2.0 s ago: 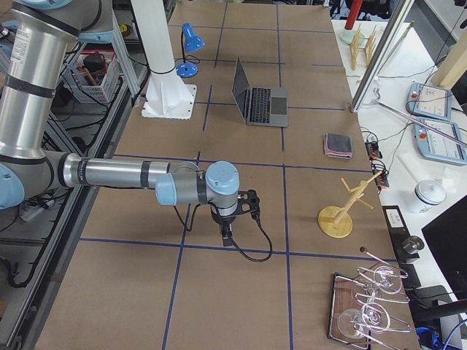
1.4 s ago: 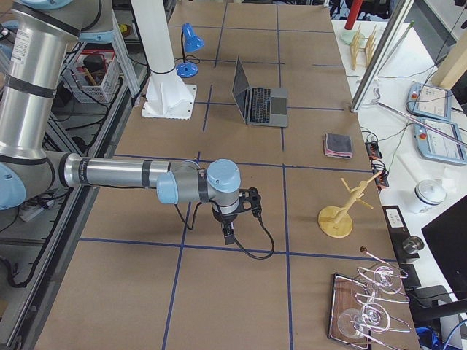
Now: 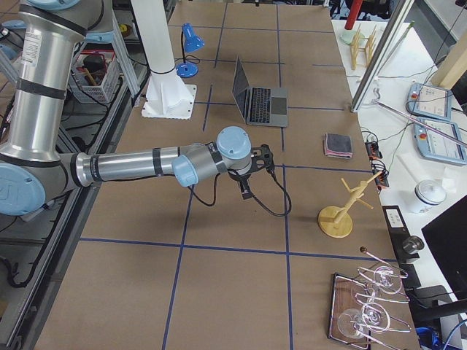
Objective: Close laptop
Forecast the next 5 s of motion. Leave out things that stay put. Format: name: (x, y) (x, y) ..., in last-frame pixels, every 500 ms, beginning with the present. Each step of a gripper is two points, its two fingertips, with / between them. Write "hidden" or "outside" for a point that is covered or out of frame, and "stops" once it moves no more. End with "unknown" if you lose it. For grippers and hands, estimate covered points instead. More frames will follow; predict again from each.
left gripper: (247, 199)/(247, 197) (237, 177)/(238, 176) (227, 156)/(229, 155) (220, 139)/(221, 138) (213, 123)/(215, 121) (215, 114)/(216, 112) (217, 105)/(218, 103) (219, 100)/(221, 98) (225, 97)/(226, 95) (233, 93)/(234, 92) (240, 95)/(241, 93)
right gripper: outside outside (238, 40)/(243, 39) (231, 54)/(234, 54) (224, 68)/(227, 69) (226, 68)/(228, 69) (228, 67)/(229, 69) (233, 65)/(233, 66) (238, 63)/(239, 64) (243, 63)/(243, 64) (247, 64)/(248, 65)

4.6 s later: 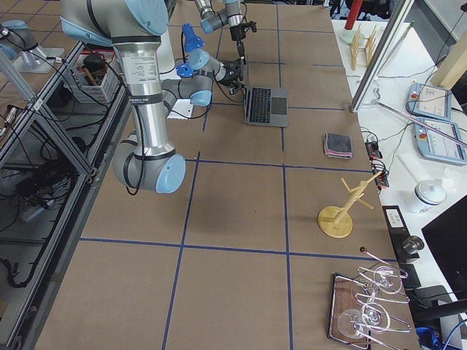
left gripper: (235, 93)/(236, 91) (241, 96)/(243, 94) (247, 98)/(249, 97) (253, 102)/(254, 101) (258, 107)/(259, 106) (259, 115)/(261, 113) (260, 121)/(262, 120) (260, 124)/(262, 123) (259, 128)/(261, 127) (261, 154)/(265, 152) (260, 186)/(265, 184)
right gripper: (244, 63)/(244, 64) (248, 64)/(249, 65) (252, 65)/(253, 67) (257, 69)/(258, 70) (261, 74)/(262, 75) (265, 81)/(265, 83) (266, 80)/(266, 82) (264, 66)/(264, 68) (262, 52)/(262, 53) outside outside

